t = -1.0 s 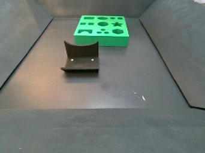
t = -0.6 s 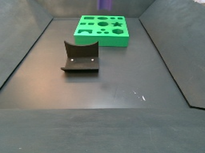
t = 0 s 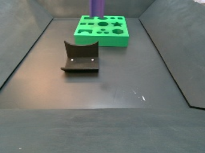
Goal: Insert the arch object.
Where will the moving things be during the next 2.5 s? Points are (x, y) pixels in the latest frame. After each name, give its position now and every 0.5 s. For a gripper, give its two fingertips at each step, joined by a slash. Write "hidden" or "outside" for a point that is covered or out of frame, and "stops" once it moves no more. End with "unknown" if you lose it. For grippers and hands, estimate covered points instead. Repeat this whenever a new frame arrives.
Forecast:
purple arch peg: (97, 7) (91, 10) (85, 14) (85, 16) (85, 17) (86, 18)
robot gripper: outside (84, 2)/(99, 2) (78, 9)/(93, 9) (77, 11)/(94, 11) (77, 13)/(94, 14) (77, 15)/(94, 15)

